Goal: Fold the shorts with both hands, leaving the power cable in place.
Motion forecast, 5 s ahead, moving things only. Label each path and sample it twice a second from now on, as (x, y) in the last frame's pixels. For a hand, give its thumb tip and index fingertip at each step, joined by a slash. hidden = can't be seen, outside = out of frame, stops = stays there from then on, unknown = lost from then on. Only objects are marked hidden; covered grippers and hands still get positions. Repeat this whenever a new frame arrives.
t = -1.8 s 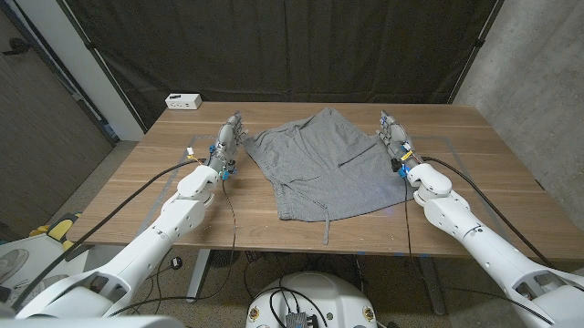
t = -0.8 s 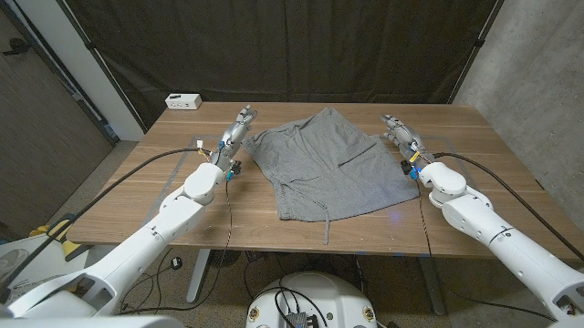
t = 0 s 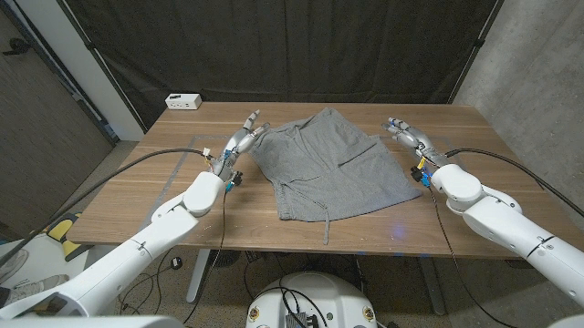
left robot hand: (269, 124)/(258, 110) (275, 135)/(264, 117) (278, 146)/(269, 126) (281, 157)/(272, 134) (285, 166)/(275, 142) (286, 176)/(278, 148) (286, 187)/(280, 154) (287, 198)/(283, 160) (290, 209)/(286, 165) (291, 218)/(289, 169) (288, 219)/(291, 177)
right robot hand: (388, 136)/(382, 124) (384, 134)/(393, 126) (387, 145)/(396, 133) (389, 153)/(398, 140) (392, 162)/(403, 149) (397, 172)/(407, 158) (401, 183)/(410, 167) (405, 193)/(412, 176) (406, 199)/(411, 179) (407, 204)/(410, 182) (405, 205)/(407, 183)

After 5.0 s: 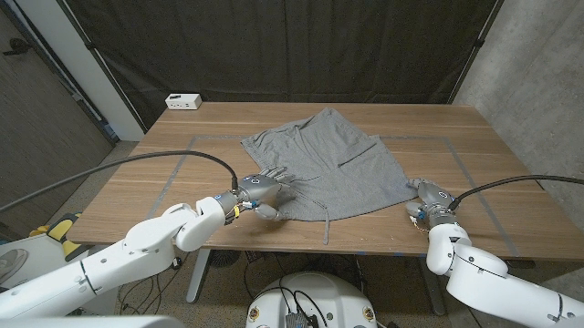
gray drawstring shorts: (330, 168) (330, 167) (329, 167) (330, 167) (332, 167) (334, 165) (333, 162) (333, 159) (332, 157) stops
left robot hand: (288, 219)/(291, 177) (285, 212)/(289, 182) (283, 207)/(287, 186) (282, 205)/(287, 185) (283, 201)/(287, 181) (281, 194)/(283, 174) (275, 186)/(278, 165) (267, 176)/(274, 155) (260, 168)/(267, 149) (255, 163)/(255, 149) (251, 161)/(252, 149)
right robot hand: (405, 205)/(407, 183) (406, 203)/(405, 185) (406, 200)/(406, 190) (408, 200)/(408, 192) (411, 200)/(413, 192) (417, 200)/(421, 192) (420, 191)/(423, 184) (421, 180)/(424, 173) (420, 167)/(422, 160) (416, 149)/(416, 142) (410, 136)/(409, 130)

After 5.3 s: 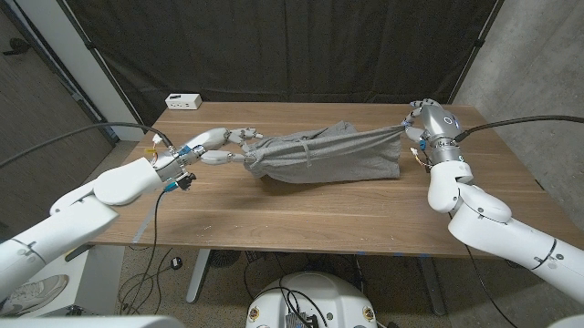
gray drawstring shorts: (326, 155) (326, 152) (320, 148) (314, 143) (309, 140) (306, 139) (303, 139) (299, 140) (297, 142) (297, 145) (299, 150)
left robot hand: (249, 159)/(250, 149) (250, 157)/(250, 148) (244, 147)/(242, 138) (238, 138)/(233, 129) (235, 129)/(229, 122) (233, 122)/(228, 116) (232, 120)/(227, 114) (231, 122)/(225, 116) (230, 126)/(224, 120) (228, 132)/(224, 124) (228, 134)/(228, 124)
right robot hand: (405, 128)/(404, 123) (398, 117)/(397, 111) (391, 111)/(390, 105) (383, 104)/(382, 99) (377, 101)/(376, 96) (370, 99)/(369, 95) (364, 99)/(362, 95) (357, 101)/(356, 97) (351, 105)/(350, 99) (346, 109)/(345, 103) (345, 112)/(344, 105)

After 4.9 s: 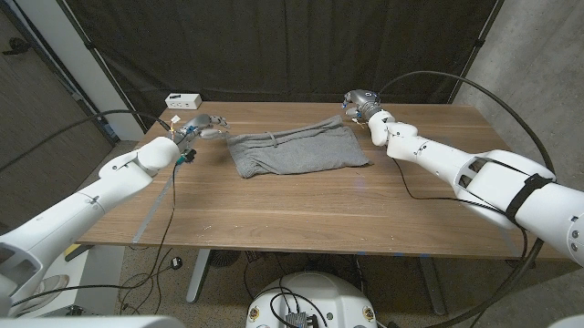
left robot hand: (228, 135)/(228, 125) (228, 129)/(227, 119) (242, 127)/(237, 113) (248, 134)/(245, 118) (250, 141)/(247, 122) (252, 151)/(247, 128) (250, 160)/(247, 133) (247, 165)/(247, 138) (246, 170)/(248, 142) (248, 175)/(251, 148) (250, 178)/(253, 151)
right robot hand: (345, 112)/(343, 106) (348, 111)/(347, 105) (344, 108)/(343, 101) (341, 115)/(339, 108) (339, 123)/(336, 111) (337, 130)/(334, 117) (335, 137)/(332, 125) (334, 141)/(332, 131) (332, 147)/(331, 137) (330, 152)/(329, 143) (328, 155)/(328, 148)

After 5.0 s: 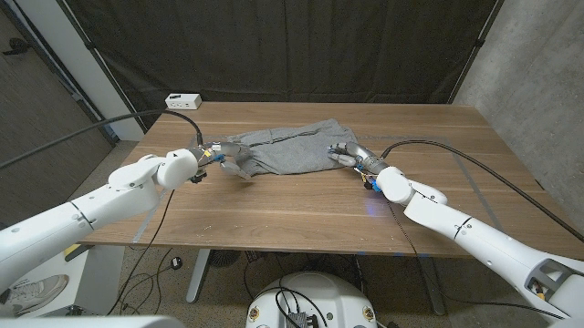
gray drawstring shorts: (299, 150) (299, 150) (299, 149) (299, 149) (300, 147) (300, 146) (301, 144) (302, 142) (304, 138) (306, 135) (307, 132)
left robot hand: (250, 178)/(253, 151) (247, 177)/(253, 153) (244, 172)/(250, 155) (243, 167)/(248, 151) (247, 155)/(252, 142) (250, 142)/(257, 132) (256, 130)/(263, 121) (263, 120)/(270, 108) (273, 113)/(282, 101) (283, 108)/(294, 97) (291, 104)/(301, 94)

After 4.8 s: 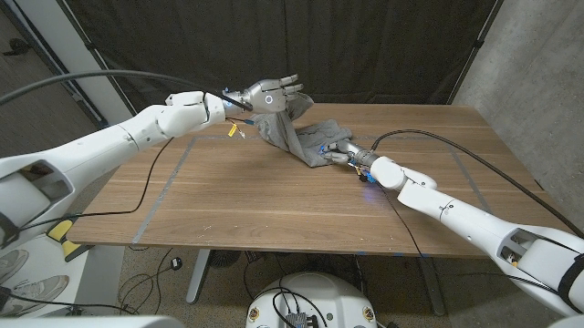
gray drawstring shorts: (307, 133) (308, 130) (311, 129) (314, 127) (317, 127) (318, 127) (318, 127) (318, 127) (318, 127) (318, 127) (318, 135)
left robot hand: (288, 106)/(299, 96) (294, 100)/(304, 92) (301, 97)/(312, 89) (309, 94)/(321, 88) (315, 94)/(328, 88) (316, 94)/(330, 88) (317, 94)/(330, 88) (317, 94)/(330, 88) (317, 94)/(330, 88) (317, 94)/(331, 88) (319, 97)/(333, 95)

